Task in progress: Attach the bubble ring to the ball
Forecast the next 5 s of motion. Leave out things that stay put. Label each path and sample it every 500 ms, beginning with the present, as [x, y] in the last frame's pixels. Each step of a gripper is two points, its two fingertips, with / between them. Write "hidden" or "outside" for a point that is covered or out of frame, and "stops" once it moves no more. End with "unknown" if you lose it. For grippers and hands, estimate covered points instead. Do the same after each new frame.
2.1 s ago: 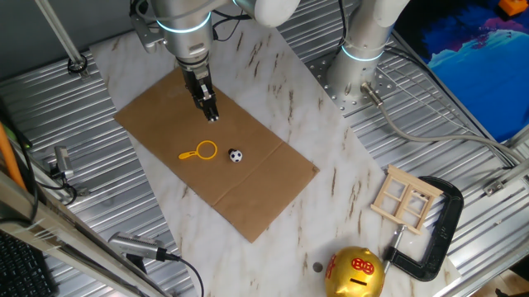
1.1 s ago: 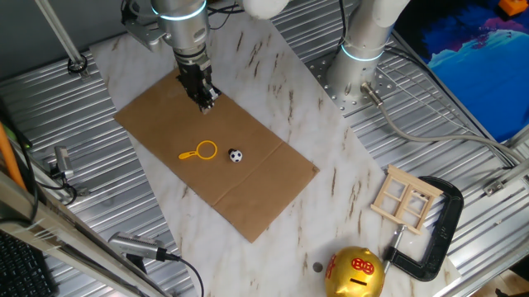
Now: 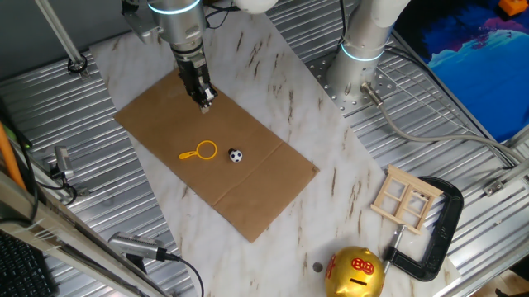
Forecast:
gripper: [204, 110]/[204, 110] [204, 110]/[204, 110] [203, 110]/[203, 110] [203, 112]/[203, 112] [191, 123]/[191, 123] [180, 137]/[180, 137] [180, 143]/[180, 143] [181, 146]/[179, 142] [178, 160]/[174, 150] [181, 160]/[177, 150] [184, 160]/[182, 155]

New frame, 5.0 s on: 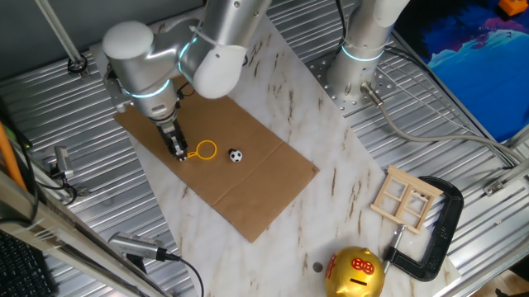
yellow bubble ring: [199, 151] [200, 151] [200, 152] [203, 148] [208, 143] [211, 141] [214, 140] [218, 144] [223, 155] [228, 156] [232, 158]
gripper: [184, 160]/[182, 155] [185, 162]/[183, 157] [186, 163]/[184, 158] [187, 158]/[185, 154] [193, 152]/[192, 149] [202, 150]/[200, 147] [201, 151]/[200, 148] [204, 154]/[202, 150] [209, 165]/[207, 161] [215, 166]/[214, 162] [218, 169]/[216, 165]

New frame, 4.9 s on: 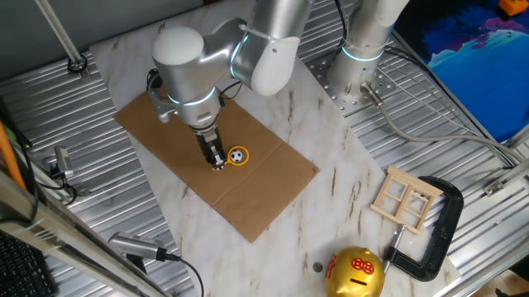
gripper: [218, 168]/[216, 165] [219, 168]/[217, 165] [219, 168]/[217, 165] [218, 168]/[217, 165] [218, 169]/[216, 165] [218, 169]/[215, 164] [214, 158]/[213, 156] [210, 152]/[210, 152] [209, 153]/[209, 153] [203, 142]/[203, 142] [190, 133]/[190, 133]

